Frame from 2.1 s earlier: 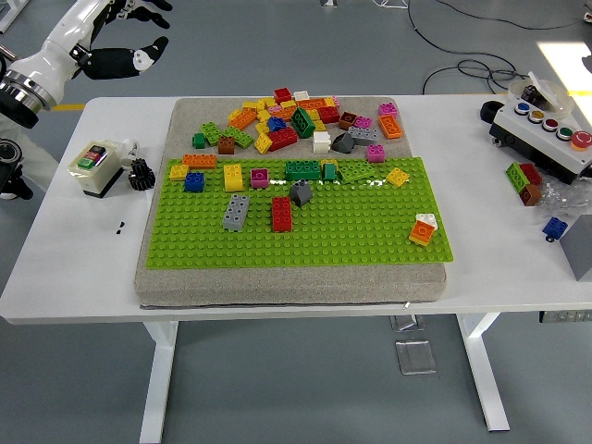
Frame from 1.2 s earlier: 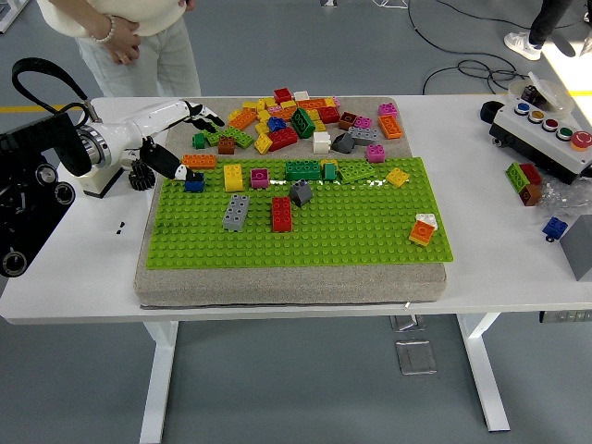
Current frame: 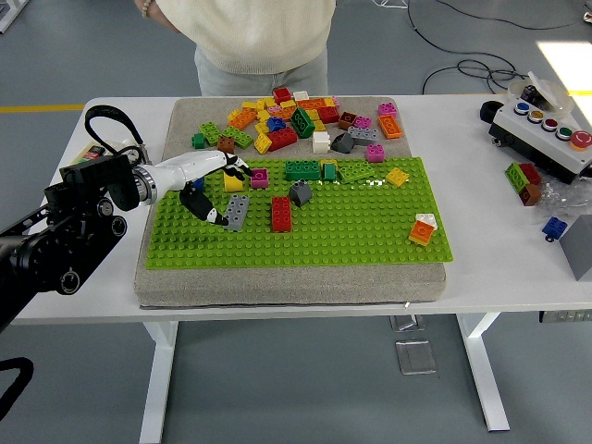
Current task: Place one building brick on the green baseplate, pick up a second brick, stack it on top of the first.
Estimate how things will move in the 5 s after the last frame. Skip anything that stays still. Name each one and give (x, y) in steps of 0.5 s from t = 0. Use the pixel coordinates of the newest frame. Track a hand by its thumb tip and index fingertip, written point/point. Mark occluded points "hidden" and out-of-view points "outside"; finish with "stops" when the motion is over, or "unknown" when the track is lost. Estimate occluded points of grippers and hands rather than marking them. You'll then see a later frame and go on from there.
light gray brick: (236, 213) (236, 213) (236, 213) (236, 213) (236, 213) (236, 213) (236, 213) (236, 213) (235, 215) (236, 213) (229, 201)
white and black robot hand: (228, 223)/(252, 176) (234, 225)/(260, 179) (232, 231)/(259, 186) (227, 234)/(255, 189) (226, 236)/(255, 191) (229, 234)/(257, 191) (228, 233)/(256, 192) (225, 234)/(250, 196) (226, 233)/(249, 199) (228, 230)/(251, 197) (221, 220)/(243, 185)
human hand on the left: (180, 28)/(179, 33) (213, 47)/(212, 53) (217, 66)/(213, 73) (202, 71)/(198, 77) (176, 73)/(171, 81) (178, 76)/(178, 81) (195, 67)/(194, 72) (209, 57)/(206, 64) (207, 62)/(209, 68) (193, 94)/(183, 96) (182, 99)/(160, 102)
human hand on the right: outside (351, 38)/(350, 45) (338, 55)/(336, 61) (331, 60)/(330, 66) (330, 61)/(330, 67) (331, 53)/(333, 59) (341, 43)/(344, 48) (367, 55)/(368, 59) (403, 76)/(398, 79) (407, 98)/(442, 99) (409, 101)/(444, 100)

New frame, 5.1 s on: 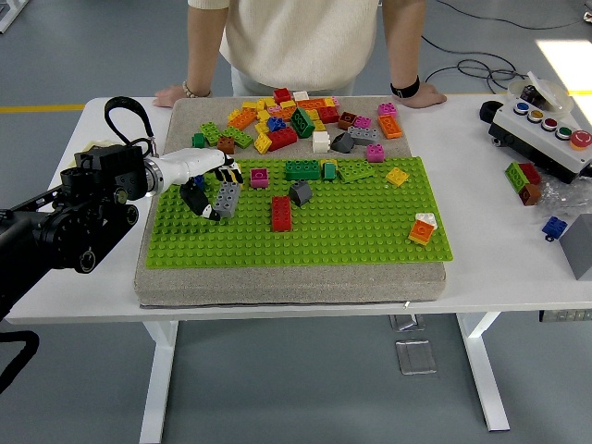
light gray brick: (228, 199) (214, 196) (213, 204) (209, 210) (209, 217) (209, 220) stops
white and black robot hand: (219, 218)/(241, 182) (209, 216)/(228, 179) (209, 224)/(224, 185) (206, 231)/(220, 192) (206, 237)/(221, 198) (205, 240)/(221, 202) (203, 242)/(219, 203) (204, 243)/(218, 204) (205, 241)/(216, 204) (204, 240)/(216, 201) (208, 236)/(221, 194)

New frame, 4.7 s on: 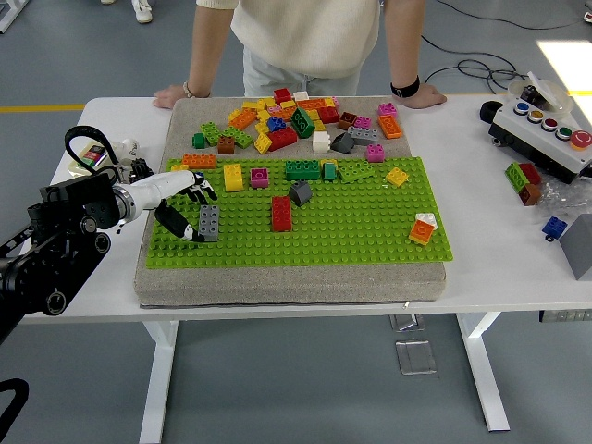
red brick: (281, 214) (281, 214) (281, 214) (281, 214) (281, 215) (281, 216) (281, 216) (282, 216) (282, 216) (270, 213) (260, 214)
white and black robot hand: (204, 240)/(216, 200) (211, 236)/(221, 195) (216, 241)/(213, 209) (218, 244)/(207, 219) (219, 247)/(209, 223) (216, 250)/(206, 225) (218, 245)/(208, 220) (230, 225)/(223, 195) (243, 226)/(248, 177) (242, 223)/(253, 168) (241, 228)/(253, 173)
human hand on the left: (178, 101)/(154, 104) (178, 101)/(154, 104) (178, 101)/(154, 104) (178, 101)/(154, 104) (178, 101)/(154, 104) (178, 101)/(154, 104) (178, 101)/(155, 104) (196, 110)/(172, 115) (276, 163)/(250, 172) (300, 169)/(277, 202) (283, 112)/(272, 141)

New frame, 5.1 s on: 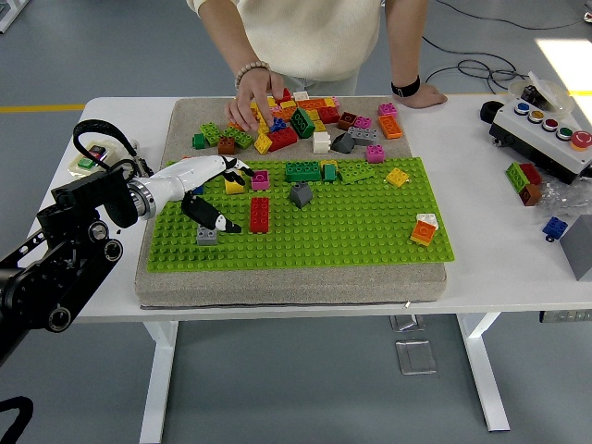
light gray brick: (207, 228) (207, 228) (207, 228) (207, 228) (207, 228) (205, 227) (197, 227) stops
red brick: (259, 215) (259, 215) (259, 215) (259, 215) (259, 215) (257, 215) (249, 215) stops
green baseplate: (299, 216) (299, 216) (299, 216) (299, 216) (299, 216) (297, 215) (288, 215) stops
white and black robot hand: (240, 229)/(253, 175) (244, 227)/(257, 173) (249, 225)/(264, 173) (250, 232)/(266, 180) (249, 233)/(266, 180) (248, 233)/(264, 180) (249, 235)/(265, 183) (244, 235)/(261, 185) (243, 236)/(259, 187) (242, 239)/(258, 191) (245, 235)/(259, 192)
human hand on the left: (278, 98)/(270, 125) (192, 94)/(170, 98) (233, 105)/(209, 122) (282, 156)/(258, 181) (185, 143)/(164, 149) (168, 162)/(154, 173) (163, 160)/(150, 172) (157, 155)/(144, 167) (149, 102)/(137, 105) (146, 100)/(123, 96) (142, 107)/(120, 103)
human hand on the right: (410, 102)/(444, 100) (410, 102)/(444, 100) (410, 102)/(444, 100) (410, 100)/(443, 98) (410, 105)/(438, 109) (412, 152)/(426, 174) (408, 144)/(419, 175) (409, 145)/(417, 175) (413, 152)/(423, 175) (416, 87)/(435, 88) (407, 101)/(436, 99)

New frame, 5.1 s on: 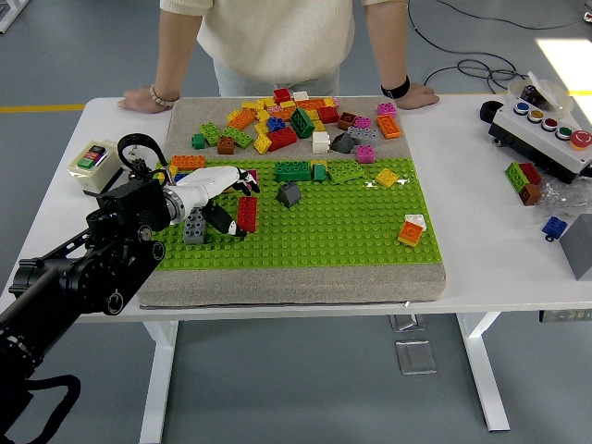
red brick: (247, 215) (247, 215) (250, 215) (250, 215) (247, 208) (240, 199) (230, 195) (222, 197) (208, 202) (198, 205) (192, 210)
white and black robot hand: (246, 234)/(259, 192) (250, 232)/(262, 194) (253, 231)/(261, 199) (253, 230)/(260, 201) (249, 223)/(256, 195) (242, 216)/(249, 187) (231, 212)/(238, 182) (224, 214)/(230, 184) (210, 220)/(217, 189) (199, 222)/(206, 193) (194, 227)/(200, 197)

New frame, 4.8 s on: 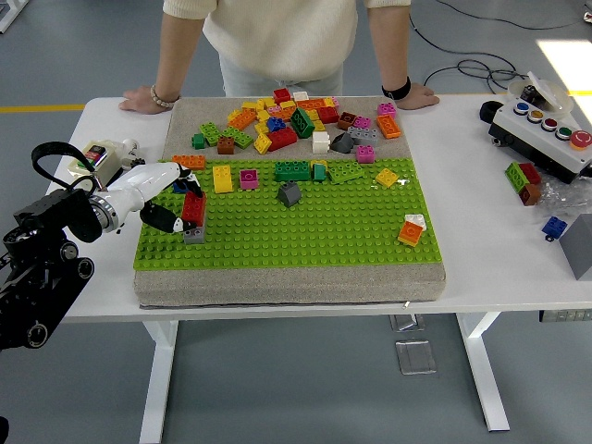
red brick: (193, 209) (191, 211) (192, 206) (194, 207) (195, 206) (197, 203) (202, 195) (228, 214) (217, 224) stops
white and black robot hand: (195, 226)/(202, 196) (192, 227)/(199, 199) (192, 221)/(201, 202) (193, 222)/(201, 205) (195, 218)/(203, 198) (195, 214)/(208, 182) (191, 216)/(209, 173) (195, 222)/(215, 174) (204, 228)/(226, 179) (206, 234)/(227, 184) (213, 235)/(233, 188)
human hand on the right: (405, 104)/(437, 101) (405, 104)/(437, 101) (405, 104)/(437, 101) (405, 103)/(437, 101) (397, 102)/(424, 103) (343, 106)/(353, 122) (240, 130)/(252, 162) (207, 183)/(212, 210) (201, 186)/(203, 216) (275, 102)/(292, 126) (393, 96)/(421, 97)

